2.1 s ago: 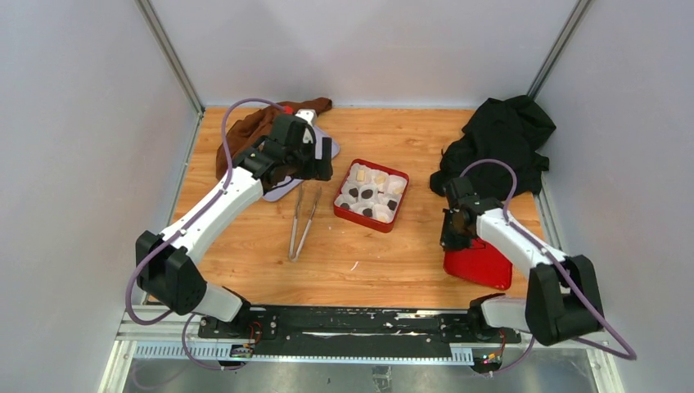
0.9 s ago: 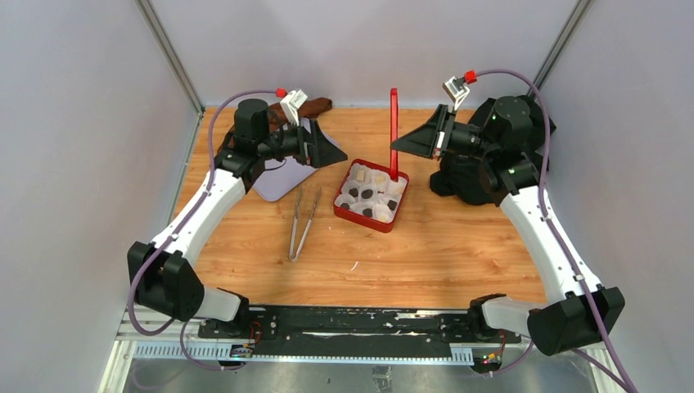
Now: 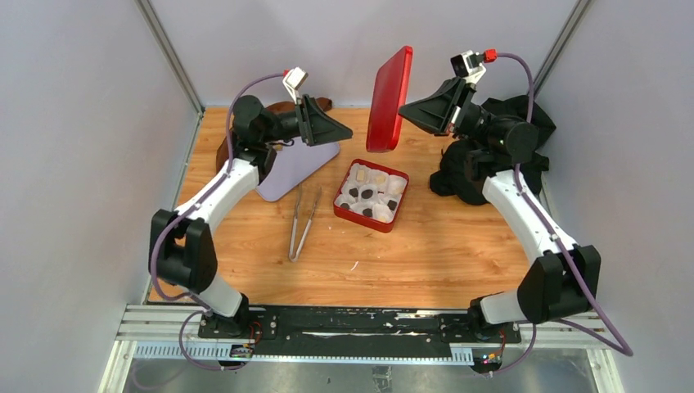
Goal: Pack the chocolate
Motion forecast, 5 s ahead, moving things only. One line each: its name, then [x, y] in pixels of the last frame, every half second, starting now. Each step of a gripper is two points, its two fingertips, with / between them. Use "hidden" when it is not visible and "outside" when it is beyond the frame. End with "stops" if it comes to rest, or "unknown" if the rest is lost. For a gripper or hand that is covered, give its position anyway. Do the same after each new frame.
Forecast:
red square lid: [389, 100] [398, 111] [411, 124] [411, 124] [410, 122] [409, 126] [406, 136] [395, 140] [384, 141] [379, 148] [384, 148]
robot's left gripper: [351, 132]/[350, 132] [339, 115]/[342, 116] [345, 153]/[369, 175] [368, 155]/[391, 178] [383, 149]/[407, 167] [393, 145]/[404, 152] [393, 147]/[396, 148] [369, 150]/[371, 152] [364, 144]/[366, 147] [369, 147]/[370, 149] [359, 133]/[377, 162]
robot's right gripper: [398, 109]/[398, 109] [398, 109]/[398, 109] [406, 104]/[406, 104] [406, 105]/[406, 105] [407, 103]/[407, 103] [404, 106]/[404, 106] [404, 105]/[401, 119] [414, 111]/[421, 140] [402, 119]/[408, 150] [396, 130]/[397, 138] [395, 137]/[396, 139]

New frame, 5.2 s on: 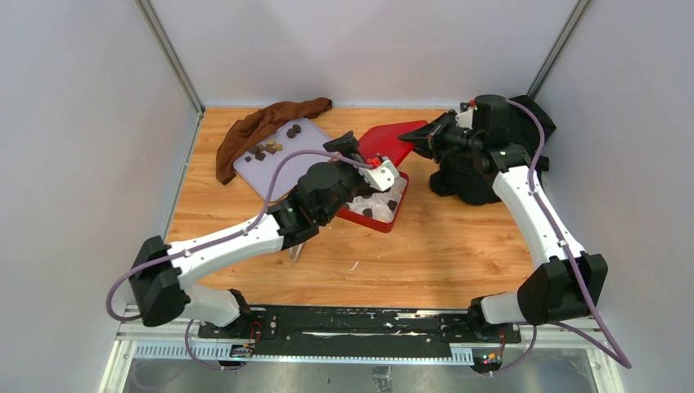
red square lid: [386, 148] [384, 157] [374, 158] [369, 170] [368, 183] [369, 188] [369, 179] [370, 185] [370, 187] stops
robot's left gripper: [353, 133]/[374, 162] [301, 125]/[330, 140] [319, 155]/[341, 155] [324, 159]/[345, 157] [329, 171]/[348, 169] [336, 177]/[350, 176] [336, 173]/[351, 172] [337, 177]/[350, 176] [339, 180]/[350, 180] stops
robot's right gripper: [399, 139]/[399, 141] [399, 151]/[400, 152] [391, 157]/[391, 158] [384, 163]/[384, 164] [384, 178]/[384, 179] [386, 183]/[386, 184] [387, 174]/[387, 175] [386, 181]/[387, 183] [388, 186]/[388, 187] [391, 184]/[396, 193] [398, 187]/[414, 199]

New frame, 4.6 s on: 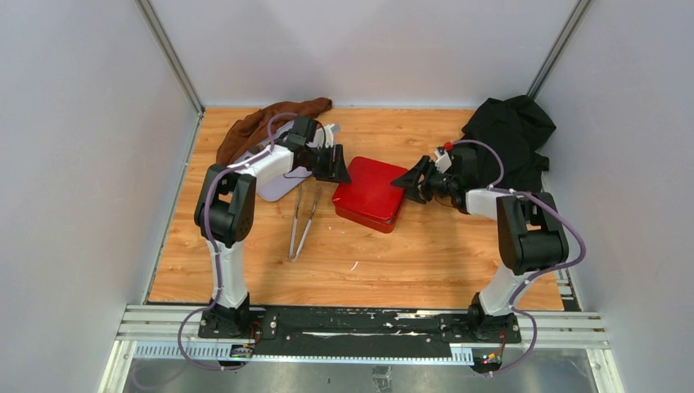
red square lid: [371, 190] [372, 191] [381, 195] [383, 196] [384, 196] [386, 197] [391, 200] [395, 202] stops
red box of chocolates: [371, 195] [372, 196] [381, 200] [383, 201] [384, 201] [386, 201] [391, 204] [395, 207] stops
robot's left gripper: [341, 182]/[351, 181] [344, 181]/[353, 181] [352, 186]/[362, 185] [356, 186]/[366, 185] [358, 187]/[367, 187] [358, 187]/[367, 186] [365, 192]/[374, 192] stops
robot's right gripper: [391, 183]/[398, 193] [399, 189]/[415, 201] [398, 193]/[413, 205] [398, 193]/[413, 204] [401, 197]/[415, 207] [407, 199]/[413, 204] [405, 200]/[424, 211] [410, 193]/[435, 204] [416, 210]/[416, 210] [415, 218]/[415, 218] [417, 227]/[417, 227]

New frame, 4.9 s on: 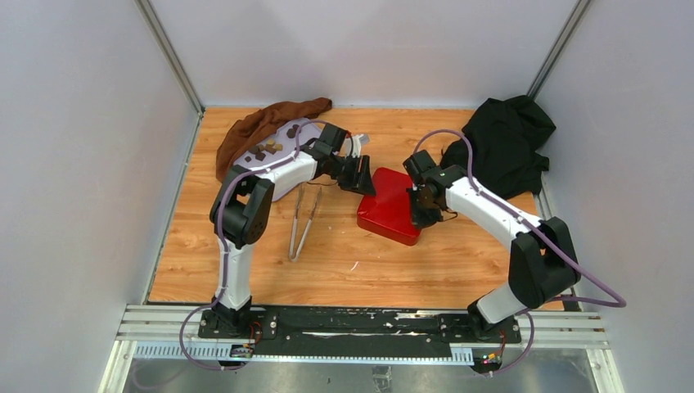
robot's left gripper: [367, 194]/[376, 195] [367, 194]/[376, 195] [367, 194]/[375, 195] [366, 195]/[375, 195] [365, 195]/[374, 196] [361, 191]/[373, 192] [355, 183]/[367, 184] [350, 164]/[364, 166] [340, 168]/[356, 169] [306, 151]/[328, 150] [268, 128]/[297, 125]
robot's right gripper: [417, 228]/[417, 228] [420, 200]/[420, 200] [431, 189]/[431, 189] [423, 170]/[423, 170] [388, 167]/[388, 167] [422, 160]/[422, 160] [428, 188]/[428, 188] [422, 185]/[422, 185] [387, 167]/[387, 167] [386, 157]/[398, 156] [469, 133]/[503, 143]

